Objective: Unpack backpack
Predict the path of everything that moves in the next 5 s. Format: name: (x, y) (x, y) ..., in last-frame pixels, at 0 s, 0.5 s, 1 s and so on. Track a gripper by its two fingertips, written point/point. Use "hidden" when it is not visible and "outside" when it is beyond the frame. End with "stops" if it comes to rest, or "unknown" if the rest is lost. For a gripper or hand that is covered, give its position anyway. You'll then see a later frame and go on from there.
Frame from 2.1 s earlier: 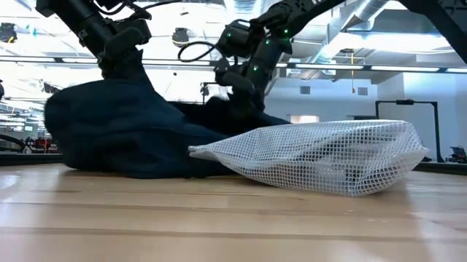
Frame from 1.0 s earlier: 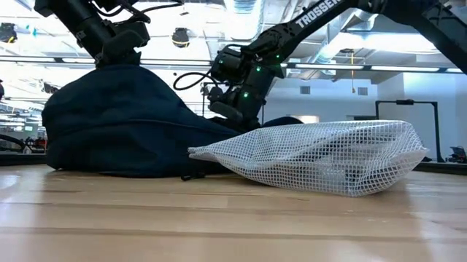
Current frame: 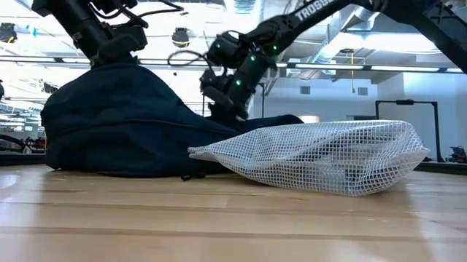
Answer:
coiled black power cord: hidden hidden hidden hidden hidden hidden hidden hidden hidden (282, 67) (322, 100)
robot's right gripper: (207, 137)/(211, 137) (211, 150)/(213, 150) (211, 152)/(214, 152) (209, 149)/(214, 149) (210, 157)/(213, 155) (211, 160)/(212, 160) (191, 89)/(191, 89) (218, 10)/(218, 10) outside outside outside

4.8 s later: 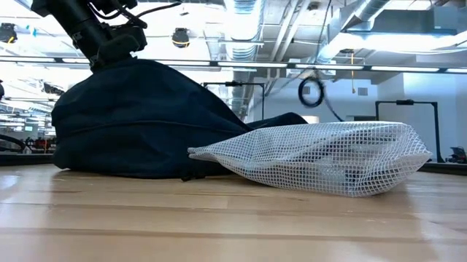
dark blue backpack: (153, 125) (153, 125) (153, 125) (153, 125) (153, 125) (153, 125) (152, 129) (152, 137) (155, 138) stops
white mesh zipper pouch: (324, 156) (324, 156) (324, 156) (324, 156) (324, 156) (324, 156) (324, 156) (330, 156) (339, 156) (339, 156) (344, 157)
coiled black power cord: (313, 87) (336, 119) (357, 138) hidden hidden hidden hidden hidden hidden hidden hidden
robot's left gripper: (139, 102)/(144, 99) (141, 101)/(146, 98) (141, 101)/(146, 98) (138, 102)/(143, 99) (138, 101)/(143, 98) (142, 100)/(146, 95) (147, 136)/(145, 128) (135, 181)/(126, 172) (146, 177)/(137, 168) stops
robot's right gripper: outside (355, 14)/(355, 14) (376, 80)/(376, 79) (381, 119)/(381, 119) (387, 138)/(394, 135) (307, 78)/(316, 81) (236, 90)/(242, 95) (261, 142)/(261, 142) (249, 131)/(249, 131) (225, 118)/(227, 118) (255, 152)/(255, 151)

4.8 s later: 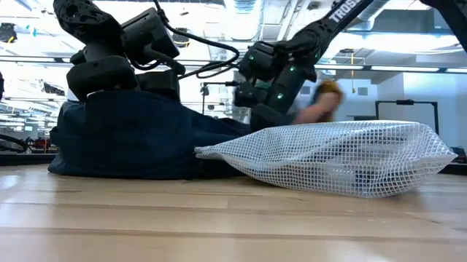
dark blue backpack: (155, 138) (157, 138) (156, 139) (156, 139) (167, 137) (180, 134) (182, 134) (182, 134) (179, 136) (171, 136) (141, 126)
white mesh zipper pouch: (339, 156) (351, 157) stops
black power adapter with cable: hidden hidden hidden hidden hidden (279, 102) (291, 83) (371, 88) (381, 104) (372, 119) (379, 119)
robot's left gripper: (146, 177)/(138, 168) (145, 178)/(135, 169) (145, 178)/(136, 169) (145, 178)/(136, 169) (145, 178)/(136, 169) (148, 177)/(140, 169) (147, 178)/(139, 169) (147, 178)/(140, 169) (147, 178)/(140, 169) (105, 154)/(103, 158) (18, 127)/(14, 125)
robot's right gripper: (246, 156)/(247, 155) (251, 145)/(250, 144) (261, 165)/(259, 160) (257, 162)/(257, 162) (245, 75)/(245, 75) (271, 66)/(271, 66) (303, 9)/(303, 9) outside (355, 36)/(355, 36) stops

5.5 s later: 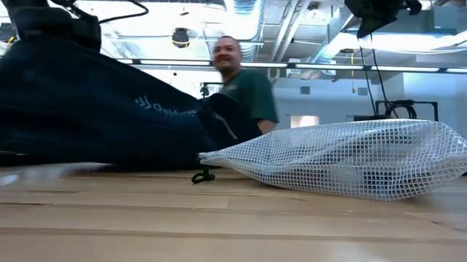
dark blue backpack: (111, 115) (111, 115) (111, 115) (111, 115) (112, 112) (113, 121) (113, 128) (113, 128) (113, 128) (114, 131) (116, 135)
black power adapter with cable: (387, 119) (365, 135) (361, 146) (360, 150) hidden hidden hidden hidden hidden hidden hidden
robot's left gripper: (72, 104)/(73, 96) (91, 99)/(90, 92) (91, 99)/(90, 91) (93, 99)/(93, 92) (100, 95)/(100, 87) (121, 55)/(121, 38) (169, 19)/(169, 1) (199, 68)/(205, 50) (165, 75)/(164, 52) (146, 105)/(135, 86) (126, 124)/(116, 105)
robot's right gripper: (358, 35)/(358, 35) (359, 57)/(359, 57) (365, 72)/(366, 72) (358, 75)/(370, 72) (355, 84)/(371, 83) (321, 60)/(332, 67) (308, 76)/(314, 81) (313, 103)/(313, 102) (298, 99)/(305, 105) (285, 47)/(290, 73) (238, 114)/(244, 113)

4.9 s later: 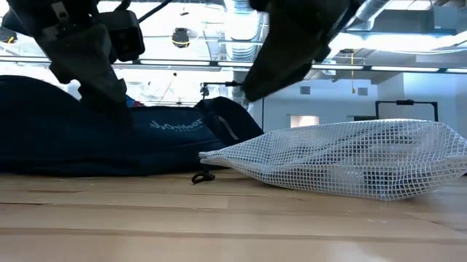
white mesh zipper pouch: (354, 158) (354, 158) (340, 157) (344, 109) (325, 85) (315, 70) (334, 84) (328, 74) (327, 69) (323, 73) (309, 85)
robot's left gripper: (132, 122)/(124, 103) (98, 136)/(84, 119) (81, 134)/(59, 115) (101, 130)/(86, 115) (112, 127)/(99, 116) (119, 123)/(110, 113) (165, 8)/outside outside (258, 14)/outside (256, 46)/(249, 21) (253, 88)/(252, 81)
robot's right gripper: (244, 96)/(248, 102) (219, 158)/(228, 141) (223, 169)/(228, 162) (260, 53)/(260, 53) outside outside outside outside outside outside outside

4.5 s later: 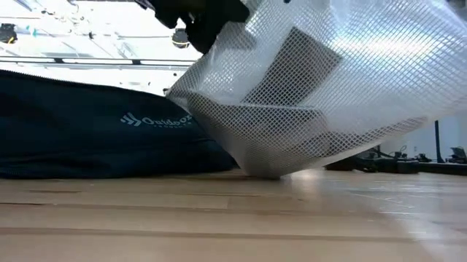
white mesh zipper pouch: (323, 73) (309, 85) (295, 98) (296, 70) (282, 96) (285, 86) stops
robot's left gripper: (256, 46)/(249, 21) (253, 88)/(252, 81) (218, 105)/(218, 105) (241, 42)/(241, 42) (235, 56)/(235, 56) (236, 52)/(236, 52) (238, 45)/(238, 45) stops
robot's right gripper: outside outside outside outside outside outside outside outside outside/(291, 12) outside/(295, 2) outside

